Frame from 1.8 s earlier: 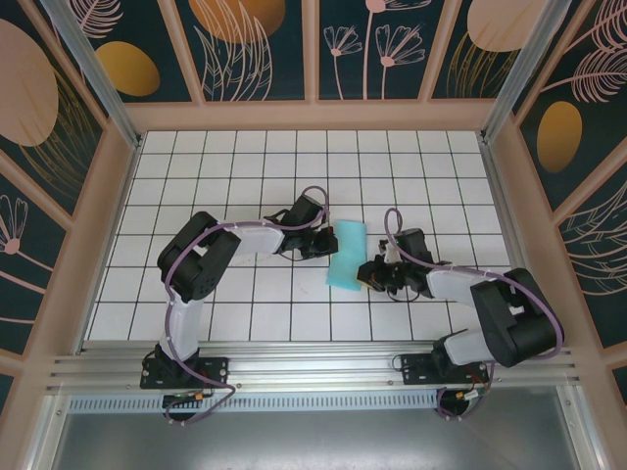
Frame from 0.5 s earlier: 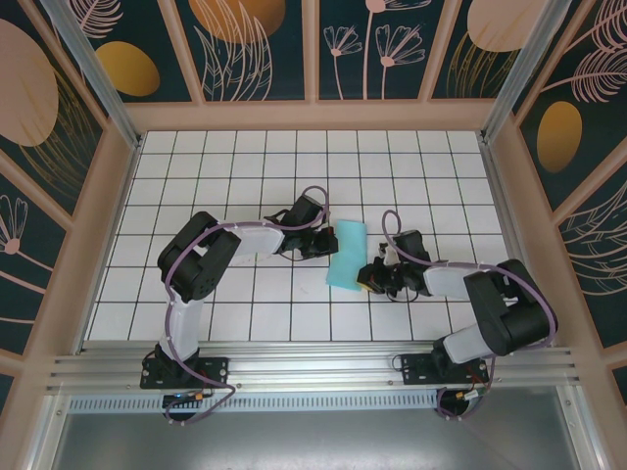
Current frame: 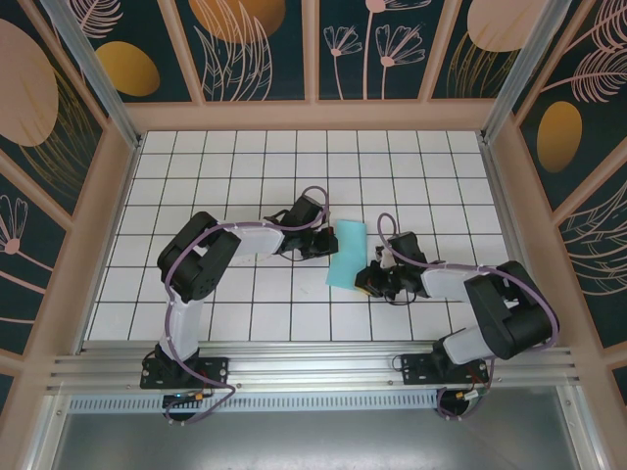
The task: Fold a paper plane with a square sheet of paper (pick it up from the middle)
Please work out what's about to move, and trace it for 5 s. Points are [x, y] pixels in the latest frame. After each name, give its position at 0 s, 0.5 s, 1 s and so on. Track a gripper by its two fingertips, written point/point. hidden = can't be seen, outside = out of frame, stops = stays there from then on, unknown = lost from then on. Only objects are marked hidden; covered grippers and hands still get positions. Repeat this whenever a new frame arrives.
robot's right gripper: [354, 285]/[356, 286] [358, 268]/[360, 269] [359, 250]/[361, 252] [360, 252]/[362, 254] [362, 243]/[364, 245] [362, 231]/[365, 232] [363, 234]/[365, 235] [364, 229]/[366, 231] [365, 222]/[367, 224] [366, 226]/[369, 228] [374, 220]/[377, 223]

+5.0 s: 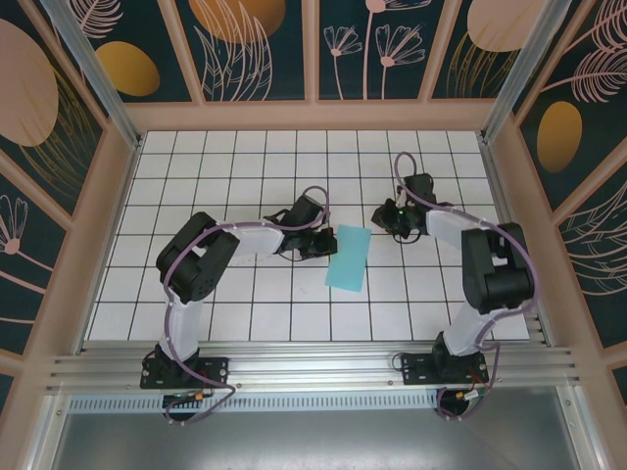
light blue paper sheet: [348, 258] [348, 258] [348, 258] [348, 257] [348, 257] [348, 256] [349, 256] [349, 255] [346, 254] [334, 250] [317, 253]
robot's left gripper: [335, 250]/[336, 250] [326, 240]/[333, 238] [325, 247]/[333, 245] [325, 250]/[334, 247] [328, 254]/[337, 251] [329, 257]/[339, 253] [329, 259]/[338, 256] [337, 258]/[343, 255] [342, 254]/[343, 254] [326, 247]/[326, 247] [310, 253]/[311, 253]
robot's right gripper: [374, 220]/[377, 223] [364, 256]/[370, 260] [362, 255]/[367, 258] [361, 258]/[366, 261] [360, 258]/[366, 261] [360, 258]/[365, 261] [360, 258]/[365, 261] [360, 257]/[365, 261] [361, 255]/[368, 259] [360, 243]/[371, 250] [334, 248]/[346, 247]

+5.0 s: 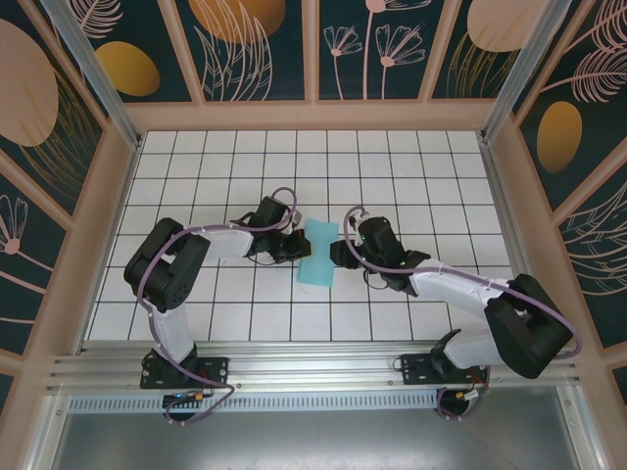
robot's left gripper: [310, 254]/[311, 253] [309, 253]/[310, 253] [307, 255]/[308, 255] [306, 258]/[306, 258] [306, 258]/[307, 258] [308, 257]/[309, 256] [308, 257]/[309, 257] [300, 251]/[307, 249] [281, 249]/[289, 246] [296, 267]/[301, 266] [300, 273]/[304, 272]
robot's right gripper: [334, 248]/[346, 247] [330, 242]/[343, 244] [335, 246]/[349, 249] [335, 250]/[350, 253] [307, 279]/[324, 272] [294, 283]/[313, 274] [304, 277]/[310, 274] [306, 275]/[307, 275] [314, 270]/[314, 270] [316, 266]/[316, 266] [321, 271]/[322, 271]

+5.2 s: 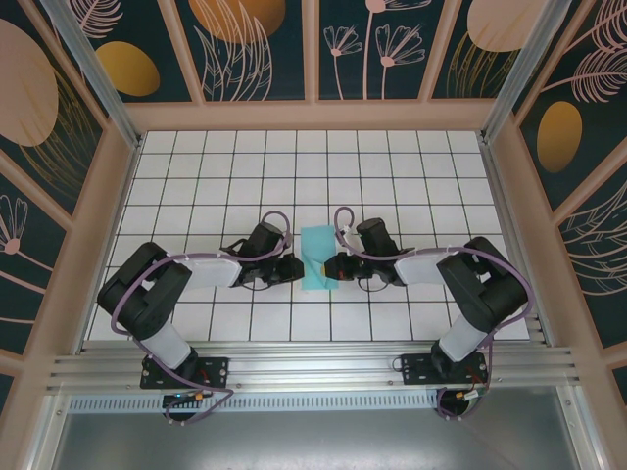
robot's right gripper: [323, 271]/[323, 271] [322, 269]/[322, 269] [322, 268]/[323, 268] [319, 265]/[320, 265] [320, 266]/[321, 266] [325, 262]/[326, 262] [330, 266]/[330, 266] [331, 261]/[331, 261] stops

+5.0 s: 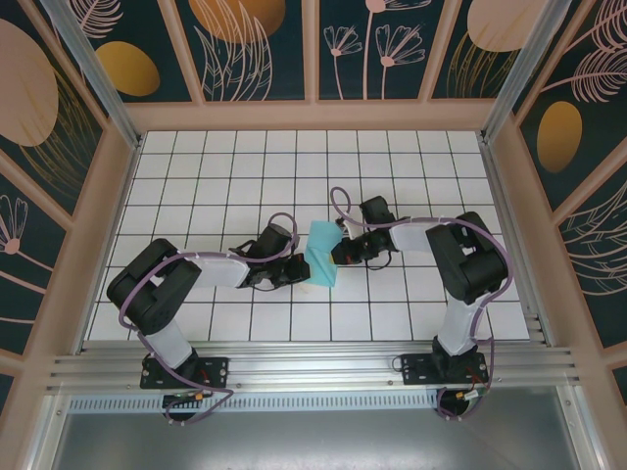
robot's left gripper: [308, 275]/[308, 274] [308, 275]/[308, 274] [308, 275]/[308, 274] [306, 275]/[308, 274] [312, 243]/[317, 241] [319, 241]/[323, 239] [321, 247]/[325, 245] [317, 253]/[320, 251] stops
robot's right gripper: [331, 260]/[331, 260] [331, 260]/[332, 260] [331, 259]/[332, 259] [331, 259]/[332, 259] [331, 260]/[332, 259] [331, 259]/[332, 259] [331, 260]/[332, 260] [330, 260]/[332, 260] [333, 249]/[340, 248] [323, 260]/[324, 260] [323, 268]/[324, 268]

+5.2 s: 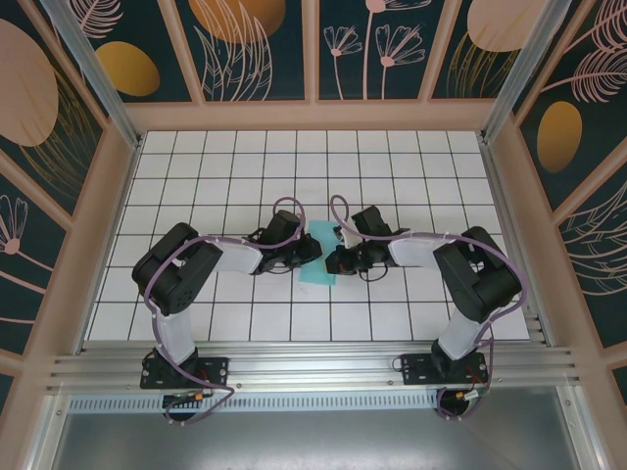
robot's right gripper: [325, 270]/[327, 270] [326, 271]/[329, 272] [318, 272]/[321, 272] [323, 274]/[325, 274] [325, 277]/[328, 277] stops

